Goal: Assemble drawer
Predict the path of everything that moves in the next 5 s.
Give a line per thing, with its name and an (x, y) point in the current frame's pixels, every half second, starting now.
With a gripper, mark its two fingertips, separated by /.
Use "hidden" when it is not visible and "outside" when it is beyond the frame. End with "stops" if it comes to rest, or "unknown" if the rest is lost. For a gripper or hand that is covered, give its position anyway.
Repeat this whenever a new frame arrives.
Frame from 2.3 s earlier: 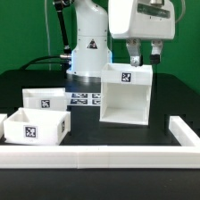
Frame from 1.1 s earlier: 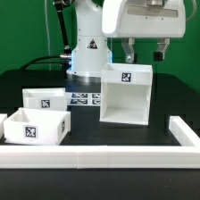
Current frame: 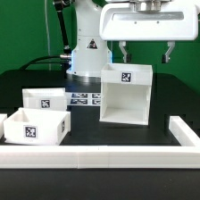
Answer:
white drawer housing: (126, 94) (126, 94) (126, 94) (124, 94) (123, 93) (127, 99) (134, 108) (133, 112) (131, 109) (136, 108) (140, 107)
robot gripper: (129, 62)/(164, 63) (132, 68)/(165, 69) (138, 73)/(162, 74) (147, 74)/(152, 75) (147, 74)/(152, 75) (151, 78)/(157, 79) (158, 86)/(166, 86) (157, 88)/(165, 88) (159, 87)/(166, 88) (161, 87)/(167, 88) (161, 87)/(165, 88)

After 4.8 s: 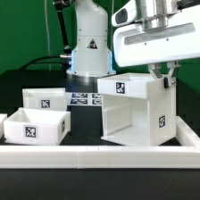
white drawer housing: (138, 108) (143, 108) (147, 109) (157, 114) (158, 116) stops
robot gripper: (162, 87)/(167, 88) (161, 87)/(164, 89) (161, 88)/(164, 90) (174, 94)/(177, 96) (174, 96)/(181, 100) (171, 91)/(187, 95) (166, 80)/(195, 79) (157, 66)/(191, 60) (133, 66)/(171, 61) (107, 70)/(148, 66) (64, 77)/(104, 74)

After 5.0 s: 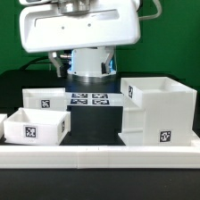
white drawer with knob: (37, 127) (37, 127) (37, 127) (37, 127) (37, 127) (37, 127) (36, 127) (33, 126) (34, 121) (35, 113) (40, 116)
robot gripper: (64, 77)/(104, 74) (47, 89)/(86, 87) (44, 99)/(80, 99) (41, 112)/(76, 114) (42, 125)/(77, 127) (44, 128)/(77, 131) (49, 129)/(74, 131) (58, 130)/(64, 131) (59, 124)/(65, 125) (61, 114)/(67, 115) (64, 114)/(69, 113)

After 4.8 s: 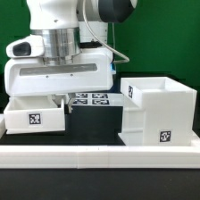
white drawer housing: (158, 116) (158, 116) (158, 116) (158, 116) (158, 116) (158, 116) (158, 116) (161, 116) (164, 117) (164, 116) (162, 116)
white drawer with knob: (35, 114) (48, 118) (58, 120) (68, 122) (80, 124) (92, 126) (96, 128) (104, 129) (106, 130) (108, 131) (108, 132)
robot gripper: (61, 114)/(67, 113) (67, 114)/(72, 112) (69, 115)/(73, 112) (71, 117)/(73, 113) (76, 118)/(77, 114) (85, 121)/(86, 117) (90, 124)/(90, 120) (96, 126)/(97, 122) (99, 127)/(99, 123) (102, 128)/(102, 123) (102, 129)/(102, 125)

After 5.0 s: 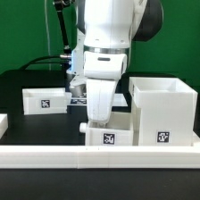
white drawer with knob: (108, 132) (113, 133) (115, 133) stops
robot gripper: (102, 129)/(102, 125) (105, 130)/(105, 125) (106, 130)/(106, 125) (107, 129)/(106, 125) (107, 128)/(107, 124) (107, 128)/(106, 124) (106, 128)/(105, 124) (105, 129)/(103, 124) (104, 129)/(103, 124) (104, 129)/(103, 125) (103, 130)/(102, 126)

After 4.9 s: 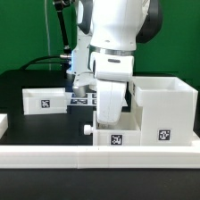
white drawer with knob: (116, 132) (112, 132) (115, 132) (118, 132) (121, 133) stops
robot gripper: (103, 130)/(102, 126) (100, 130)/(99, 126) (102, 130)/(101, 126) (106, 131)/(104, 126) (108, 133)/(104, 124) (110, 131)/(105, 118) (110, 119)/(104, 104) (98, 109)/(95, 96) (89, 116)/(87, 101) (87, 128)/(86, 113) (85, 140)/(84, 124)

